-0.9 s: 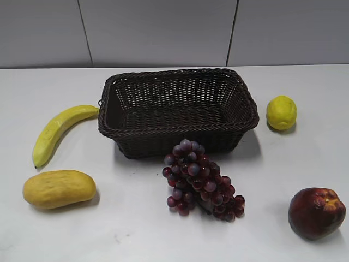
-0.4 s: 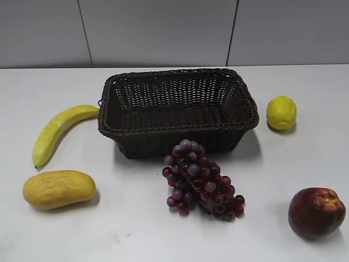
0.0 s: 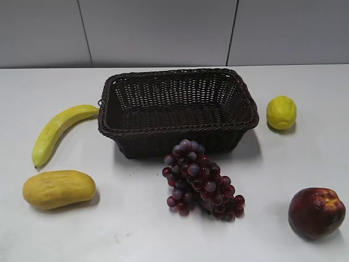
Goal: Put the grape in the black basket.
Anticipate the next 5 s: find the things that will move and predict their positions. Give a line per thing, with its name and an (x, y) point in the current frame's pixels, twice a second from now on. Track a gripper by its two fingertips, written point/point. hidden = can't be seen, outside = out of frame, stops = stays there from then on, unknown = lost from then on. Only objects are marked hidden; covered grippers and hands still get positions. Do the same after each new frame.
bunch of purple grapes: (202, 181) (202, 181) (202, 181) (202, 181) (201, 180) (201, 179) (200, 157) (180, 69) (178, 63) (175, 97) (169, 104)
robot's right gripper: outside outside outside (251, 166)/(273, 147) (196, 196)/(217, 168) (197, 197)/(208, 182) (201, 171)/(210, 159) (182, 74)/(190, 60) (184, 64)/(186, 52) (179, 100)/(180, 91) (166, 116)/(171, 98)

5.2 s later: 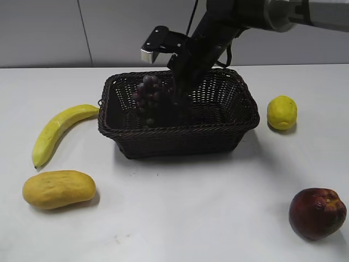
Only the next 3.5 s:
robot's right gripper: (162, 114)/(171, 96) (183, 58)/(198, 39) (256, 33)/(282, 24) (317, 38)/outside outside outside outside outside

